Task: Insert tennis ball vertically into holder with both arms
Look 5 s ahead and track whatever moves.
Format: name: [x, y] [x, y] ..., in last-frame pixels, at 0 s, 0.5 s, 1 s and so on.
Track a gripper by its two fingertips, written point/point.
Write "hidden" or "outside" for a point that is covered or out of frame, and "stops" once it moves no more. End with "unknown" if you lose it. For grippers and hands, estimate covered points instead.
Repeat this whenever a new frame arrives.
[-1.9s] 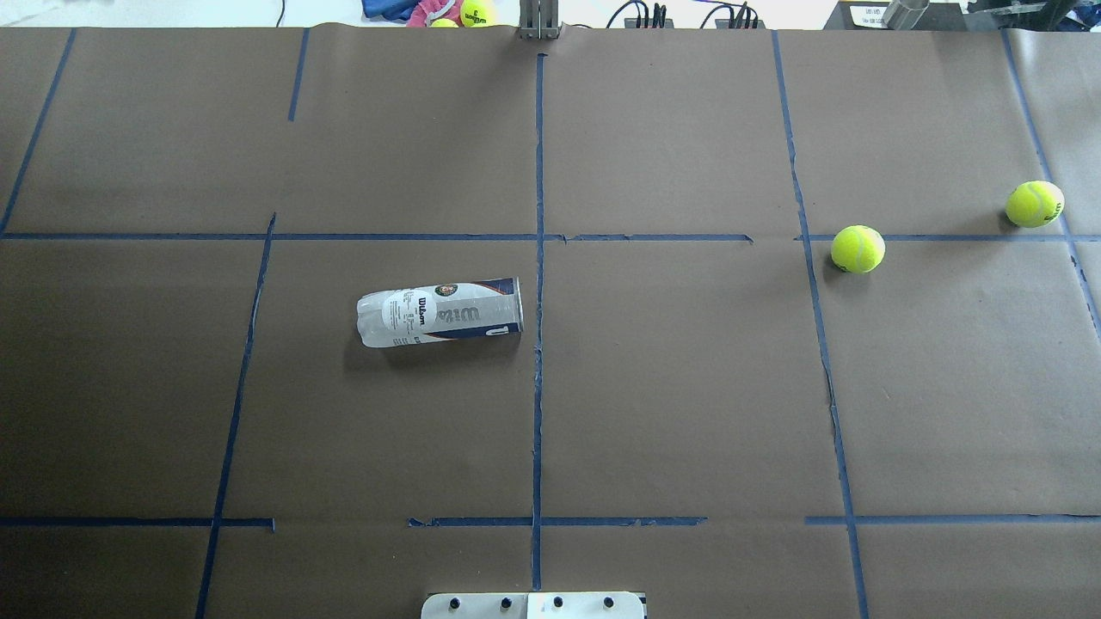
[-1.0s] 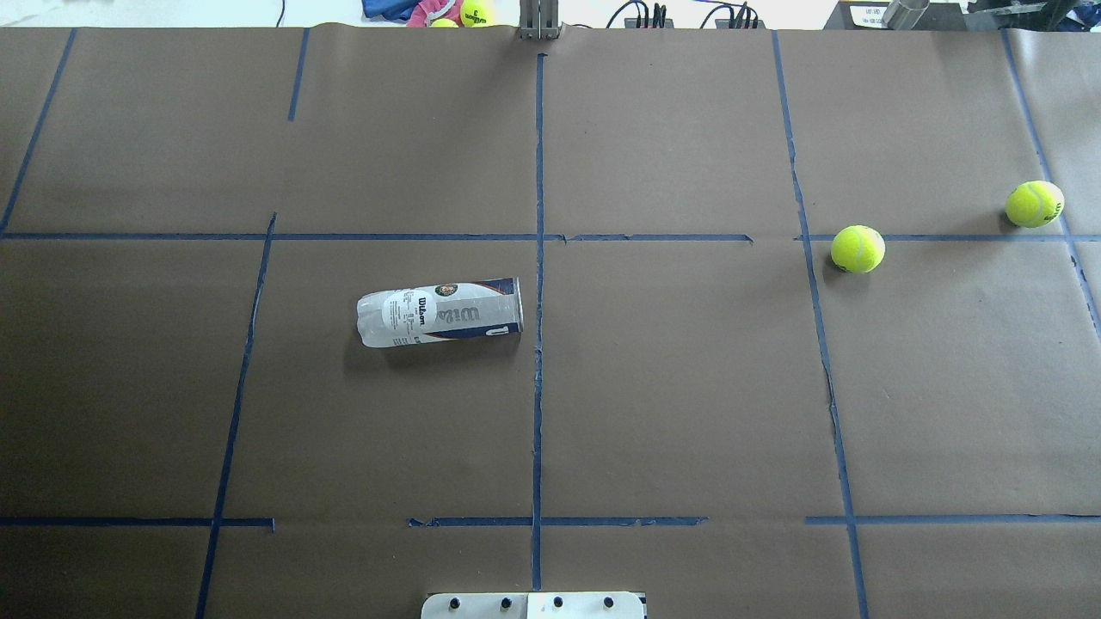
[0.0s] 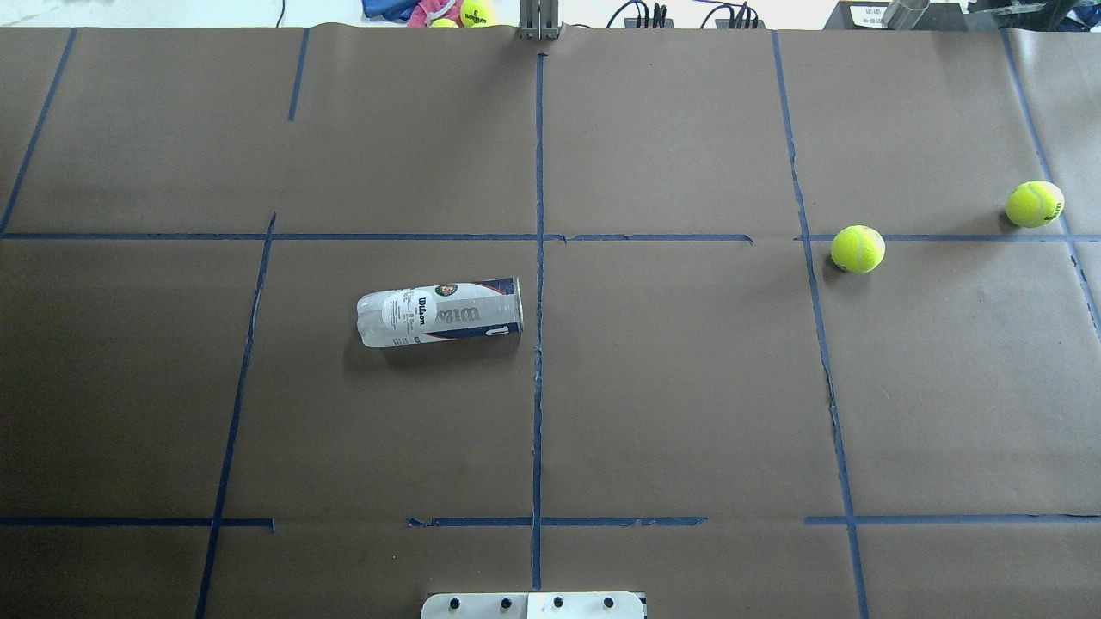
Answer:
robot's left gripper: outside [55, 191]/[98, 233] [251, 201]/[285, 252] [347, 222]/[376, 284] [408, 249]/[424, 318] [459, 249]/[468, 317] [482, 251]/[489, 317] [492, 272]/[497, 336] [497, 268]/[501, 330] [495, 272]/[499, 333] [496, 280]/[499, 339]

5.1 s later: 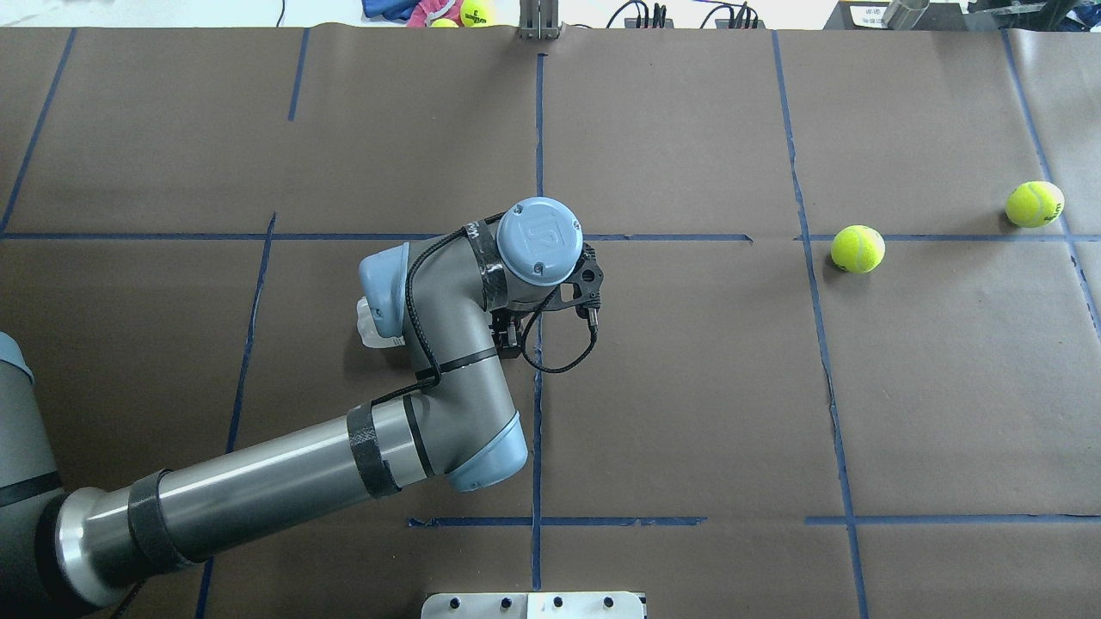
clear Wilson tennis ball can: [440, 313] [442, 310] [457, 271] [528, 232] [562, 194] [552, 210] [543, 227] [534, 247] stops
robot's left gripper: [496, 281]/[500, 339] [499, 281]/[502, 330] [518, 242]/[522, 286] [567, 178]/[588, 223] [578, 114]/[615, 154] [560, 129]/[600, 164] [542, 166]/[581, 198] [529, 197]/[567, 229] stops
robot's right gripper: outside outside outside outside outside [1036, 177]/[1095, 165] [965, 167]/[1031, 155] [900, 191]/[964, 181] [868, 235]/[928, 225] [839, 252]/[896, 239] [823, 257]/[879, 244]

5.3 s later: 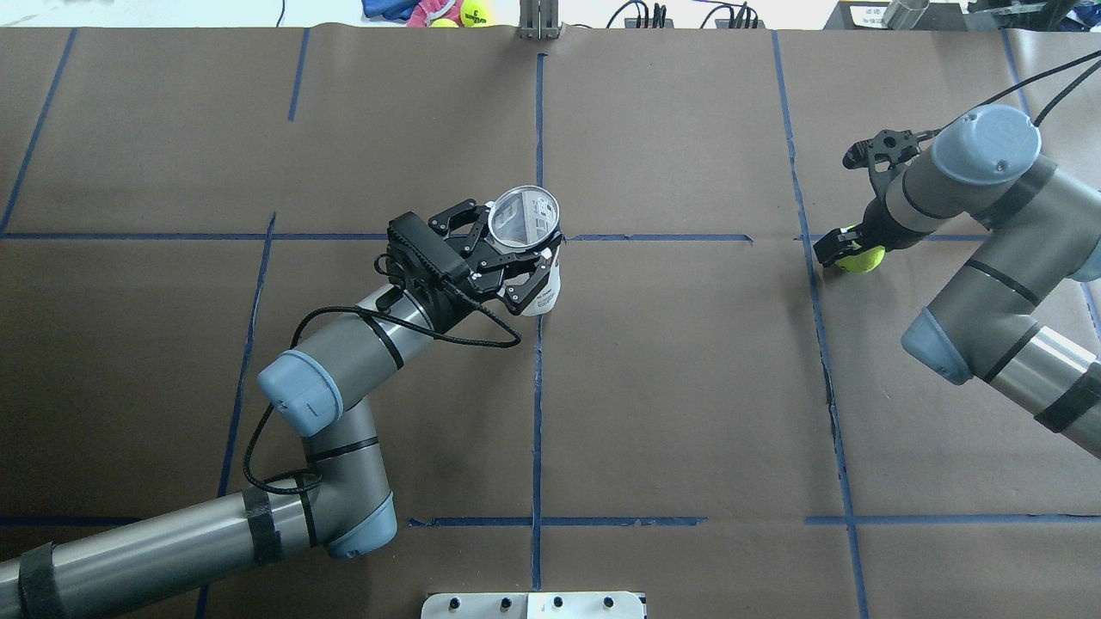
yellow tennis ball: [857, 249] [841, 238] [778, 201] [684, 172] [604, 183] [524, 195] [512, 212] [520, 227] [526, 230] [531, 266] [535, 299]
robot's right gripper: [824, 260]/[880, 246] [820, 251]/[860, 240] [742, 203]/[786, 200] [633, 150]/[682, 167] [525, 166]/[579, 186] [486, 183]/[541, 201] [482, 190]/[538, 209] [483, 191]/[554, 213] [526, 170]/[600, 196] [672, 133]/[742, 153] [846, 141]/[915, 138]

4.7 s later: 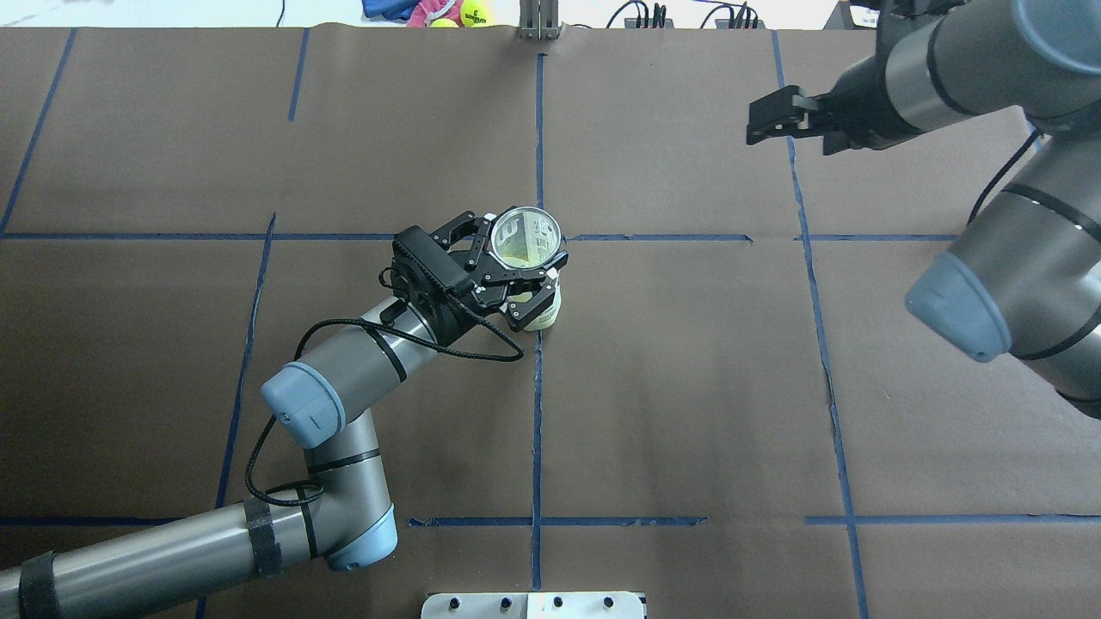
yellow tennis ball: hidden [1034, 203] [1034, 203] [1034, 203] [1034, 202] [1032, 196] [1031, 191] [968, 125] [772, 145] [586, 188] [530, 196]
robot's right gripper: [756, 137]/[825, 145] [924, 143]/[990, 131] [996, 168]/[1057, 150] [998, 194]/[1054, 174] [993, 211]/[1047, 187] [1000, 215]/[1052, 191] [1000, 203]/[1039, 186] [933, 128]/[979, 118] [726, 142]/[780, 154] [543, 182]/[599, 202] [494, 181]/[550, 202]

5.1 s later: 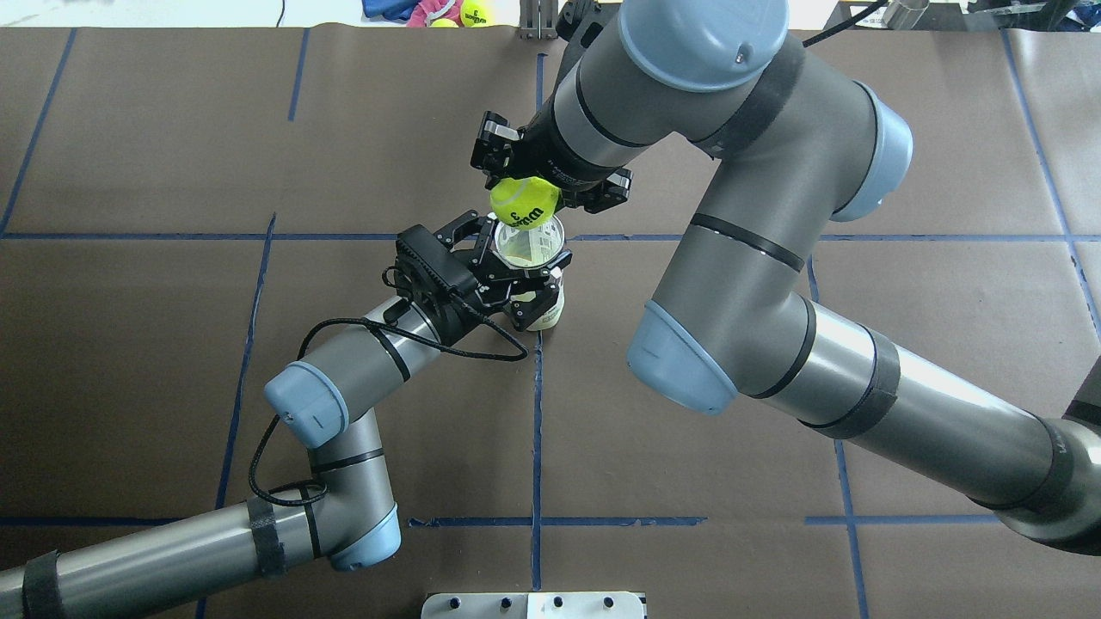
yellow tennis ball: [525, 196] [528, 237] [531, 253] [534, 266] stops
robot's left gripper: [526, 212]/[571, 252] [526, 212]/[571, 252] [526, 212]/[571, 252] [524, 210]/[571, 253] [523, 203]/[576, 251] [497, 179]/[554, 231] [398, 143]/[456, 187] [293, 113]/[349, 147] [198, 139]/[257, 166] [41, 147]/[105, 159] outside
robot's right gripper: [494, 182]/[549, 203] [491, 186]/[555, 210] [488, 179]/[565, 208] [545, 129]/[621, 164] [676, 90]/[749, 123] [787, 81]/[858, 103] [916, 97]/[986, 101] [1014, 106]/[1084, 98] [1099, 147]/outside outside outside

